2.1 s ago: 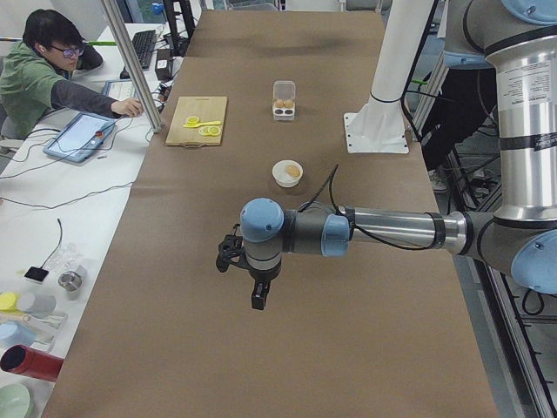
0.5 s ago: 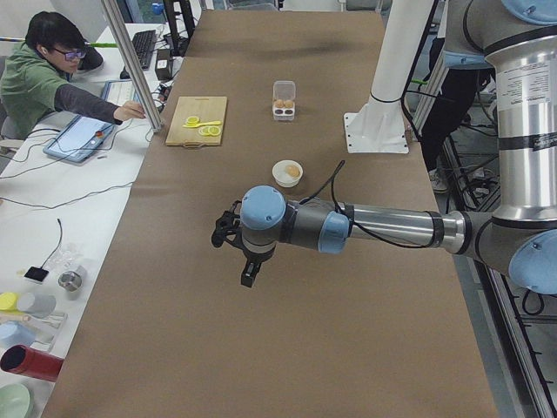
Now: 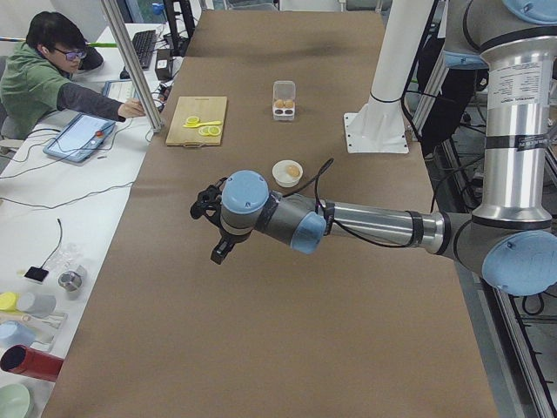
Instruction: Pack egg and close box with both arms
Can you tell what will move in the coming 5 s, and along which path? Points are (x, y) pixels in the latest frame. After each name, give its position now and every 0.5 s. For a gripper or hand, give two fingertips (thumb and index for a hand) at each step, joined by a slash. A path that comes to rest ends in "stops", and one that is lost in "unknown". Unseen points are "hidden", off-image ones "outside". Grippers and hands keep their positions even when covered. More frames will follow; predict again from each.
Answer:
human hand on the left: (141, 105)/(145, 113) (141, 107)/(145, 114) (141, 108)/(145, 115) (139, 111)/(144, 115) (119, 104)/(125, 108) (76, 81)/(80, 84) (47, 62)/(50, 59) (64, 74)/(70, 79) (67, 76)/(73, 82) stops
human hand on the right: outside outside outside outside outside (42, 34)/(39, 30) (24, 33)/(21, 28) (28, 30)/(23, 23) (31, 22)/(24, 16) (33, 14)/(25, 8) (37, 10)/(28, 4)
robot's left gripper: (222, 257)/(241, 231) (212, 246)/(233, 222) (218, 214)/(239, 194) (242, 183)/(260, 165) (263, 173)/(281, 160) (277, 171)/(291, 161) (285, 171)/(296, 161) (287, 170)/(299, 160) (286, 171)/(298, 162) (285, 175)/(295, 166) (284, 174)/(294, 165)

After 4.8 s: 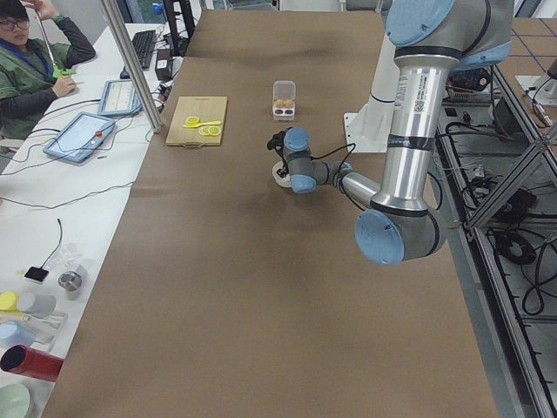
brown egg: hidden hidden hidden hidden hidden hidden hidden hidden (277, 163) (271, 140) (267, 120)
human hand on the left: (70, 77)/(76, 83) (72, 80)/(79, 84) (74, 82)/(82, 86) (74, 83)/(82, 87) (74, 84)/(83, 89) (75, 84)/(83, 89) (76, 84)/(84, 89) (70, 75)/(77, 80) (62, 62)/(68, 67) (65, 69)/(70, 75) (67, 75)/(72, 82)
human hand on the right: (35, 9)/(25, 3) (39, 12)/(33, 5) (42, 15)/(38, 7) (44, 15)/(39, 8) stops
robot's left gripper: (285, 175)/(295, 166) (283, 173)/(292, 164) (282, 173)/(291, 165) (282, 175)/(293, 165) (283, 178)/(293, 168) (283, 180)/(294, 169) (285, 183)/(295, 173) (286, 180)/(294, 172) (280, 163)/(288, 155) (271, 135)/(280, 128) (269, 116)/(279, 110)

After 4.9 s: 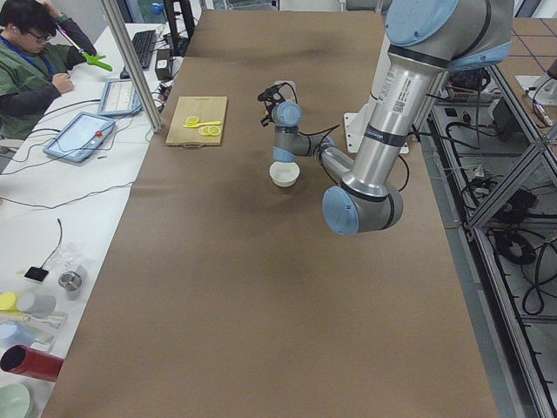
brown egg: (265, 121) (276, 110) (280, 109) (280, 108) (280, 106) (279, 106) (279, 107) stops
robot's left gripper: (268, 118)/(278, 111) (276, 107)/(285, 102) (280, 107)/(289, 103) (282, 107)/(291, 103) (281, 104)/(290, 101) (281, 104)/(290, 101) (281, 105)/(290, 101) (280, 106)/(291, 101) (281, 104)/(292, 100) (277, 92)/(286, 88) (260, 89)/(269, 83)

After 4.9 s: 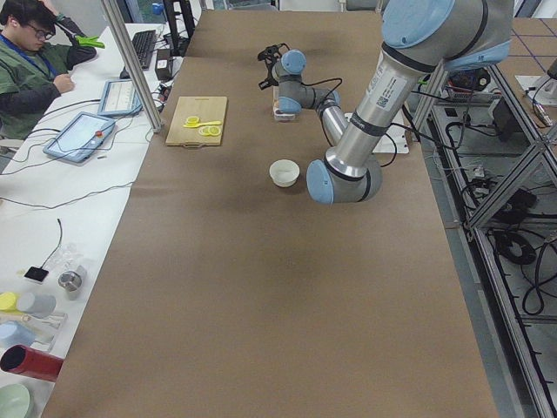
brown egg: (278, 111) hidden hidden hidden (280, 116) (281, 126) (275, 132) stops
clear plastic egg box: (284, 101) (284, 101) (284, 101) (284, 101) (285, 106) (286, 115) (283, 119) (282, 125) (282, 132) stops
human hand on the left: (67, 75)/(73, 82) (67, 75)/(73, 82) (67, 75)/(73, 82) (67, 75)/(73, 82) (71, 75)/(78, 81) (76, 75)/(84, 79) (75, 74)/(84, 78) (73, 74)/(80, 77) stops
robot's left gripper: (263, 88)/(272, 82) (240, 102)/(249, 95) (209, 138)/(222, 127) (192, 198)/(217, 181) (195, 222)/(221, 204) (194, 227)/(219, 207) (194, 227)/(219, 208) (194, 227)/(219, 208) (197, 233)/(221, 212) (208, 260)/(226, 233) (216, 280)/(231, 249)
robot's right gripper: (273, 13)/(271, 8) (271, 17)/(270, 11) (267, 33)/(268, 29) (268, 50)/(270, 47) (274, 81)/(276, 80) (275, 102)/(276, 102) (277, 95)/(279, 94) (278, 93)/(278, 93) (271, 88)/(271, 88) (256, 63)/(257, 62) (257, 40)/(255, 33)

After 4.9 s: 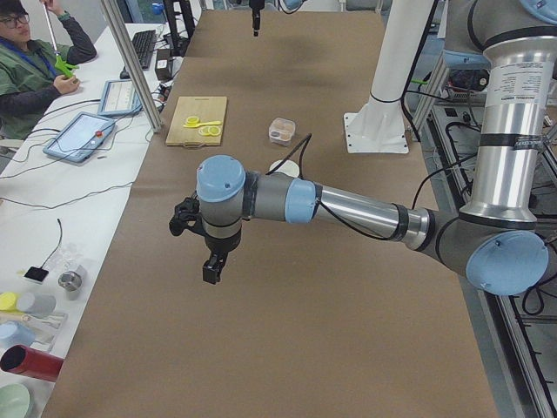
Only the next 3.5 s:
human hand on the left: (71, 76)/(78, 80) (71, 76)/(79, 81) (71, 76)/(79, 81) (71, 76)/(79, 81) (71, 75)/(78, 80) (69, 74)/(76, 78) (64, 70)/(70, 75) (54, 64)/(62, 71)
human hand on the right: (46, 7)/(41, 1) (40, 11)/(33, 5) (37, 14)/(29, 6) (35, 15)/(27, 7) (37, 13)/(29, 5) (40, 10)/(33, 3) (44, 7)/(38, 1) (49, 5)/(45, 0)
robot's left gripper: (216, 279)/(231, 249) (227, 297)/(240, 265) (243, 314)/(254, 281) (257, 316)/(266, 283) (259, 317)/(268, 284) stops
robot's right gripper: (256, 43)/(255, 37) (269, 21)/(267, 14) (280, 18)/(279, 11) (284, 18)/(283, 11) (286, 19)/(285, 12) (289, 20)/(288, 13) stops

